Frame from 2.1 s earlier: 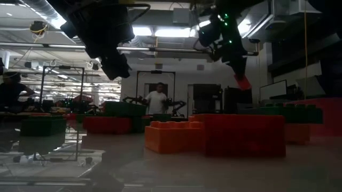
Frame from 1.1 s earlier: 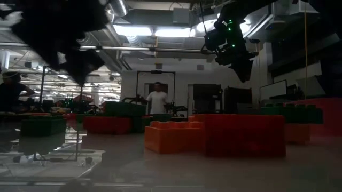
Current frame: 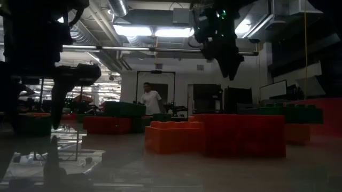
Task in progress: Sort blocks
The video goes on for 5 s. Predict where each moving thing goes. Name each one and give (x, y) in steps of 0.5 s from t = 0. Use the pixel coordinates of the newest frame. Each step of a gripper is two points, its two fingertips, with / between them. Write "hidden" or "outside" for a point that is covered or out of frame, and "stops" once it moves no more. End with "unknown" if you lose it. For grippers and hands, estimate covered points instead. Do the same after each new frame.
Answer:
green block: (36, 125) (37, 107) hidden hidden hidden hidden hidden hidden hidden hidden hidden
robot's left gripper: (58, 128)/(28, 133) (53, 109)/(32, 108) outside outside outside outside (72, 65)/(57, 45) (14, 87)/(7, 74) outside outside outside
robot's right gripper: (224, 74)/(230, 77) (200, 49)/(197, 53) outside outside outside outside outside/(188, 5) outside/(327, 16) outside outside outside

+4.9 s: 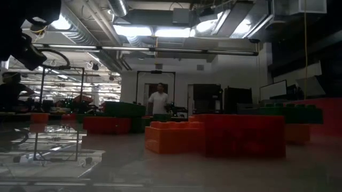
orange block: hidden hidden hidden hidden (99, 51) (194, 7) hidden hidden hidden hidden hidden
robot's left gripper: outside outside outside outside (133, 56)/(137, 42) outside outside outside outside outside outside
robot's right gripper: outside outside outside outside outside/(329, 27) outside outside outside outside outside outside

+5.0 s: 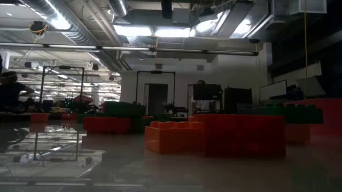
robot's left gripper: outside outside (166, 2)/outside (156, 14)/outside (146, 27)/(148, 11) (126, 47)/(128, 33) (121, 67)/(122, 57) stops
robot's right gripper: outside outside (250, 15)/(254, 13) (254, 60)/(258, 60) (258, 92)/(263, 92) (256, 96)/(265, 96) (244, 82)/(249, 88) (265, 50)/(265, 63) (296, 46)/(292, 73) (306, 66)/(274, 85) (321, 80)/(281, 90)

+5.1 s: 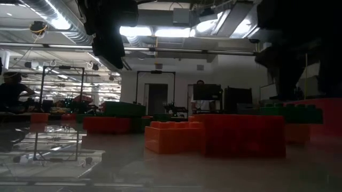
long green block: (291, 114) (291, 114) (289, 105) (286, 92) hidden hidden hidden hidden hidden hidden hidden
long green block: (125, 109) (125, 109) (125, 109) (125, 109) (125, 109) (125, 109) (125, 109) (125, 109) (132, 96) (146, 68) (157, 43)
long red block: (107, 125) (107, 125) (107, 125) (107, 125) (107, 125) (107, 125) (108, 125) (111, 125) (116, 125) stops
green block: (138, 125) (138, 125) (138, 125) (138, 125) (138, 125) (138, 125) (138, 125) (142, 124) (148, 124) stops
robot's left gripper: (121, 67)/(123, 57) (121, 67)/(123, 57) (121, 67)/(123, 57) (121, 67)/(123, 57) (124, 66)/(127, 55) (119, 71)/(121, 59) (117, 89)/(123, 81) (117, 116)/(126, 112) (121, 108)/(125, 106) (156, 54)/(158, 43) (165, 24)/(165, 8)
robot's right gripper: (319, 90)/(280, 98) (315, 112)/(281, 113) (307, 113)/(290, 114) (334, 60)/(314, 67) outside outside outside outside outside outside outside

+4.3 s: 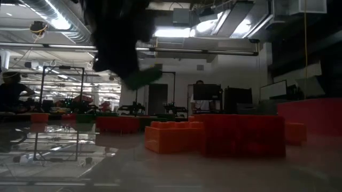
long green block: (142, 78) (153, 53) (164, 28) (171, 13) (171, 12) (169, 9) (167, 4) (167, 3) (170, 5) (192, 21) (242, 59)
robot's left gripper: (136, 83)/(139, 78) (167, 27)/(167, 12) (164, 22)/(163, 6) (162, 20)/(160, 3) (161, 20)/(160, 3) (161, 18)/(160, 1) (158, 11)/outside (157, 11)/outside (159, 16)/outside (164, 27)/(161, 1) (137, 57)/(135, 28)
robot's right gripper: outside outside outside outside outside outside outside outside outside outside/(187, 1) (251, 43)/(235, 46)

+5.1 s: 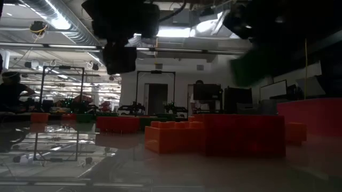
long red block: (118, 125) (118, 125) (118, 125) (118, 125) (118, 125) (118, 125) (150, 75) (190, 14) (193, 9) (196, 3) (236, 24)
robot's left gripper: (126, 70)/(123, 45) (128, 79)/(122, 60) (134, 83)/(124, 69) (124, 97)/(109, 93) (118, 118)/(103, 120) (117, 129)/(105, 132) (123, 110)/(115, 104) (184, 27)/(179, 7) outside outside (179, 51)/(168, 20)
robot's right gripper: (282, 54)/(264, 59) outside outside outside outside outside outside outside outside outside (254, 25)/(247, 25)

